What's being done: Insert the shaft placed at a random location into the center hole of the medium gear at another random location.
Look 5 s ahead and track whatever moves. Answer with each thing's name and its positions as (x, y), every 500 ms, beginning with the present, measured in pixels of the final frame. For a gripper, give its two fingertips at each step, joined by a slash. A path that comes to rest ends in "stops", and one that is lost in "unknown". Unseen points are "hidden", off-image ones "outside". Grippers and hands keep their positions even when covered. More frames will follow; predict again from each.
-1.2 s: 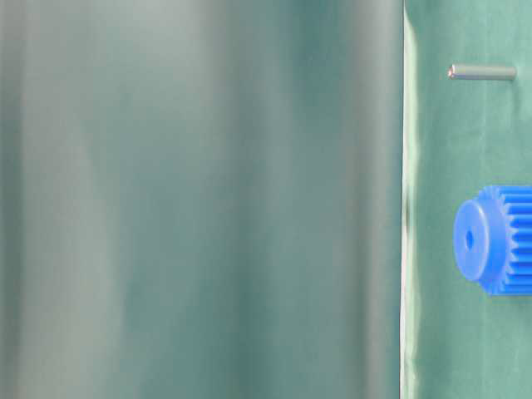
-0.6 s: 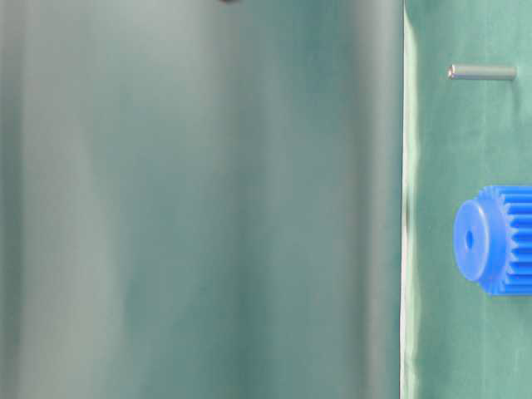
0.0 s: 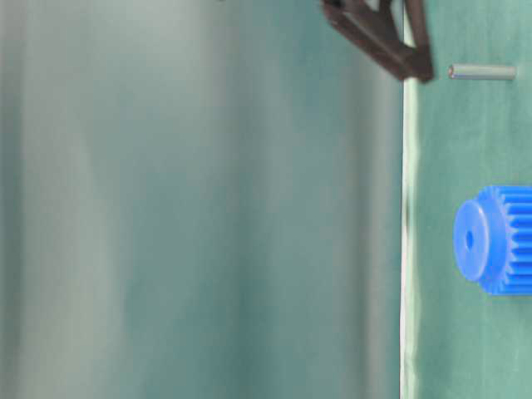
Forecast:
silver metal shaft: (482, 72) (483, 72) (481, 73) (446, 80) (408, 86) (406, 139) (408, 224) (424, 231) (441, 237) (447, 242) (438, 242)
black robot gripper: (428, 79)/(404, 77) (473, 83)/(449, 80) (457, 85)/(449, 84) (421, 92)/(413, 89) (383, 98)/(376, 95) (381, 152)/(374, 148) (380, 237)/(374, 232) (398, 245)/(392, 240) (416, 253)/(410, 248) (422, 258)/(416, 252) (412, 259)/(406, 253)

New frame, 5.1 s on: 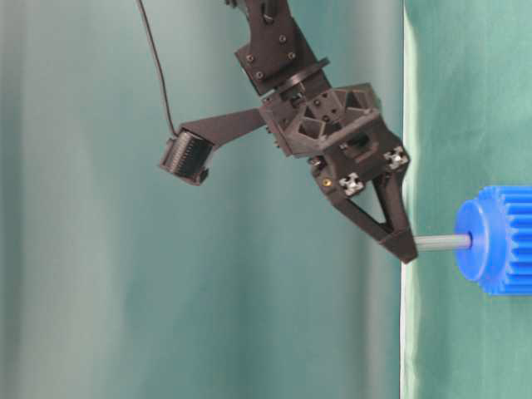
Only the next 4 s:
silver metal shaft: (436, 243) (461, 241) (482, 240) (486, 241) stops
black robot gripper: (410, 259)/(404, 254) (436, 257)/(429, 251) (458, 256)/(450, 250) (463, 260)/(447, 248) (466, 263)/(442, 246) (425, 256)/(402, 240) (390, 229)/(369, 215) (380, 162)/(360, 153) (384, 140)/(365, 135)

